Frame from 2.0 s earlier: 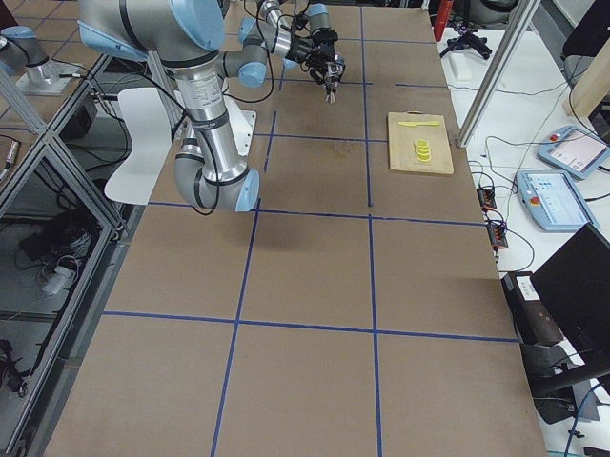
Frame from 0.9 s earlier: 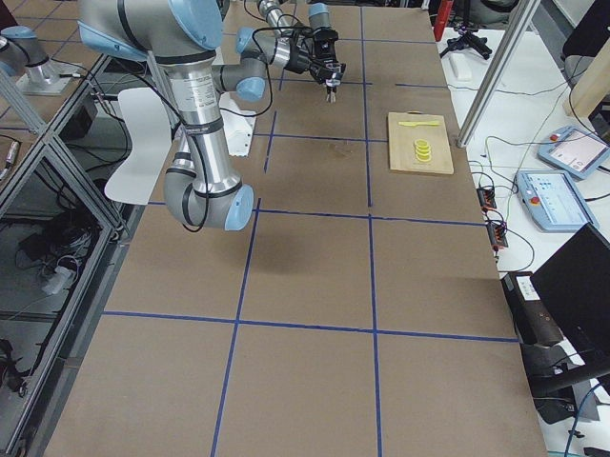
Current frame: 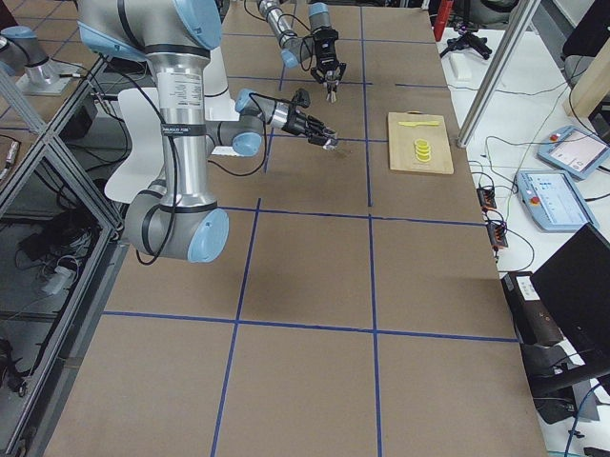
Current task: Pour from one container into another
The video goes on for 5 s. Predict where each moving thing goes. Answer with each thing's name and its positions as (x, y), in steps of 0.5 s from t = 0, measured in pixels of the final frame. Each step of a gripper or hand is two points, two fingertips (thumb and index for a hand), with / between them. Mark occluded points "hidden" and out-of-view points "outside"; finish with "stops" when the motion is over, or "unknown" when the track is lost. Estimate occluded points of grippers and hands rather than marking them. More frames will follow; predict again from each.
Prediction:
small clear glass cup: (330, 143) (328, 175) (326, 193) (325, 202) (324, 205) (324, 207) (323, 209) stops
robot's right gripper: (335, 136)/(337, 143) (334, 175)/(335, 184) (331, 192)/(332, 201) (331, 199)/(331, 209) (331, 201)/(331, 211) (330, 205)/(330, 215) (329, 205)/(329, 216) (328, 208)/(329, 218) (328, 207)/(328, 220) (326, 201)/(326, 220) (329, 180)/(331, 199)

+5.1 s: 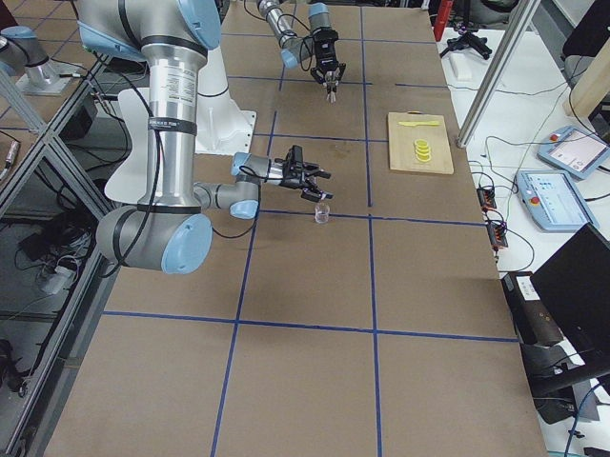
metal jigger: (332, 88) (332, 87) (332, 86) (333, 86) (337, 77) (342, 68) (348, 52) (353, 39) (359, 32) (362, 28) (358, 32)
robot's left gripper: (334, 97)/(328, 98) (334, 96)/(329, 97) (334, 96)/(329, 97) (335, 96)/(330, 96) (336, 93)/(331, 94) (344, 82)/(338, 83) (350, 62)/(345, 63) (360, 42)/(356, 44) (365, 32)/(363, 34) (365, 36)/(363, 38) (359, 41)/(358, 43)
robot's right gripper: (332, 178)/(334, 197) (358, 192)/(362, 210) (369, 233)/(378, 252) (361, 278)/(368, 306) (344, 294)/(346, 327) (334, 295)/(333, 330) stops

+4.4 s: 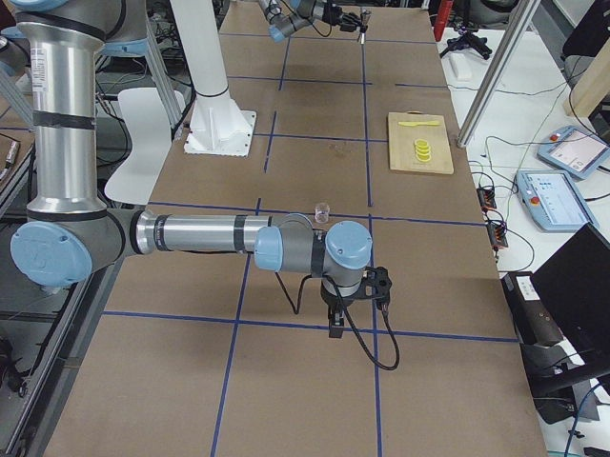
metal jigger: (363, 27) (359, 31) (354, 36) (347, 44) (340, 52) (335, 58) (331, 61) (327, 63) (325, 64) stops
robot's left gripper: (366, 35)/(365, 37) (360, 40)/(359, 42) (356, 45)/(356, 46) (350, 50)/(350, 52) (342, 60)/(342, 62) (336, 67)/(336, 69) (332, 69)/(332, 71) (330, 68)/(330, 70) (326, 72)/(326, 74) stops

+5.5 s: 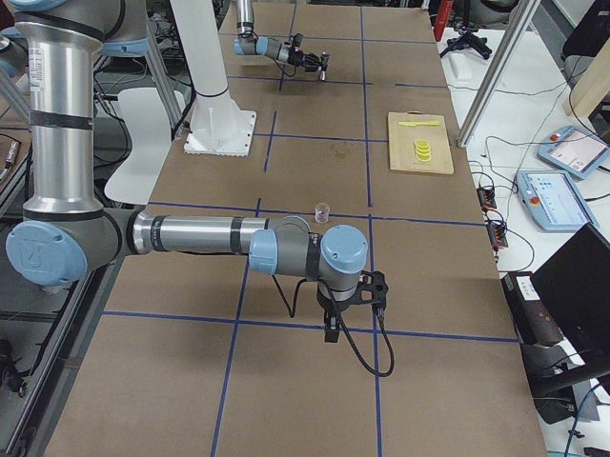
robot's left gripper: (325, 73)/(325, 75) (325, 73)/(325, 75) (325, 73)/(325, 75) (325, 72)/(324, 76) (325, 70)/(323, 77) (324, 67)/(322, 76) (325, 60)/(322, 68) (326, 45)/(323, 53) (328, 40)/(323, 49) (328, 54)/(322, 63) (338, 61)/(328, 70)

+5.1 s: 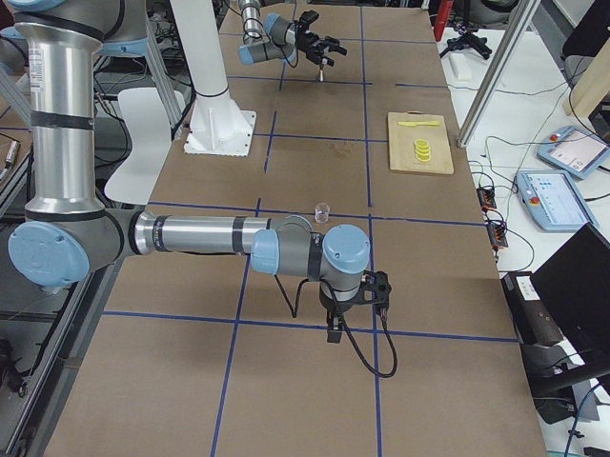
robot's left gripper: (345, 59)/(334, 69) (386, 43)/(372, 55) (412, 4)/(397, 16) outside outside outside outside outside outside/(342, 0) stops
robot's right gripper: (333, 300)/(332, 335) (332, 301)/(331, 336) (329, 305)/(327, 340) stops

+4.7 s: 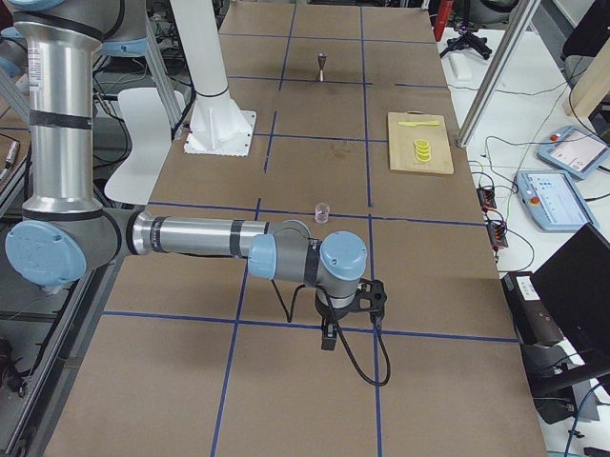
green-handled reacher tool: hidden hidden hidden hidden hidden (46, 358) (57, 345) (76, 325) (76, 317) (74, 310) (72, 306)
human hand: outside outside outside outside outside (31, 360)/(36, 368) (52, 342)/(55, 351) (84, 312)/(87, 324) (83, 306)/(83, 317) (78, 303)/(75, 314) (75, 301)/(70, 311)

